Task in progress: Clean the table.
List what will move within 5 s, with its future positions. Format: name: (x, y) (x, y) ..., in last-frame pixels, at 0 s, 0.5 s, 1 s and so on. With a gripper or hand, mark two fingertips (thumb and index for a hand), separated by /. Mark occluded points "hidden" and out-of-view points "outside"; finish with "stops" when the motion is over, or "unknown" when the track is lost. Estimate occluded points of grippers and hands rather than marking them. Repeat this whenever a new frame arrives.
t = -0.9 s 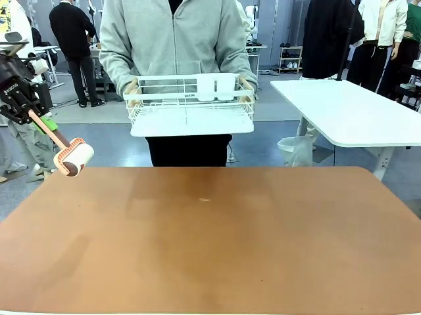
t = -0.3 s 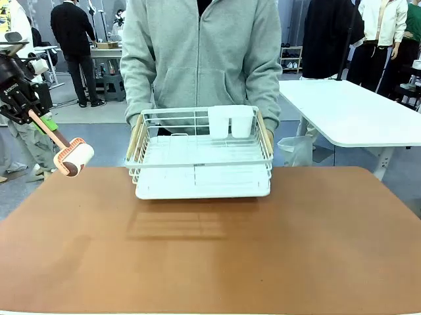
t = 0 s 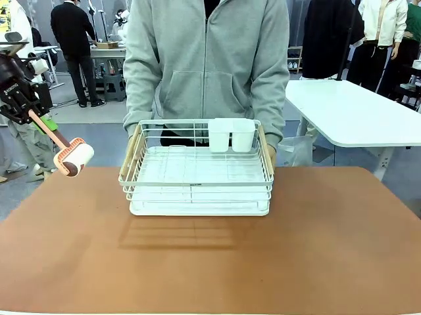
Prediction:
white wire dish rack: (197, 168) (199, 183) stops
pink-handled lint roller: (66, 149) (66, 149) (66, 149) (66, 149) (66, 149) (68, 148) (77, 144) (84, 151) (88, 163) (92, 174) (95, 180)
human hand on the left: (137, 133)/(135, 156) (136, 152)/(130, 175) (156, 146)/(157, 159) (158, 144)/(157, 156) (160, 143)/(158, 152) (164, 142)/(162, 151) (159, 142)/(157, 153) (151, 142)/(148, 152) stops
human hand on the right: (265, 145)/(269, 167) (267, 154)/(275, 177) (254, 139)/(257, 154) (251, 141)/(254, 155) (248, 143)/(250, 155) (250, 142)/(252, 154) (235, 143)/(237, 155) (226, 141)/(228, 153) (223, 139)/(225, 152) stops
robot's left gripper: (54, 130)/(48, 133) (54, 130)/(48, 133) (54, 130)/(48, 133) (54, 130)/(48, 133) (54, 130)/(48, 133) (54, 130)/(48, 133) (69, 124)/(61, 127) (75, 136)/(69, 141) (78, 149)/(75, 155) (82, 164)/(79, 170) (86, 167)/(84, 173)

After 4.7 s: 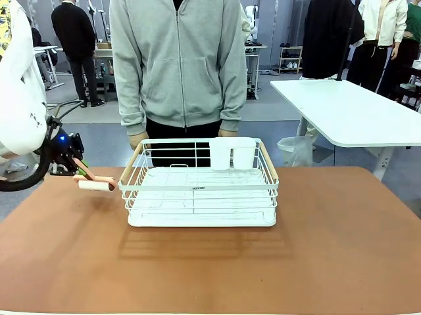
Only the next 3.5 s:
pink-handled lint roller: (93, 179) (96, 181) (97, 183) (97, 189) (95, 195) (93, 202) stops
human hand on the left: (149, 143)/(145, 154) (151, 143)/(148, 154) (154, 143)/(151, 154) (156, 144)/(152, 154) (157, 144)/(154, 154) (161, 144)/(158, 154) (167, 145)/(165, 155) (172, 146)/(170, 156)
human hand on the right: (219, 137)/(221, 150) (221, 138)/(224, 151) (223, 139)/(226, 152) (225, 140)/(228, 152) (227, 141)/(230, 153) (232, 142)/(234, 154) (241, 144)/(243, 155) (247, 144)/(249, 156)
robot's left gripper: (85, 168)/(82, 173) (88, 167)/(86, 173) (90, 171)/(86, 182) (89, 168)/(80, 190) (82, 168)/(67, 193) (72, 143)/(55, 168) (73, 148)/(56, 173) (73, 148)/(56, 173)

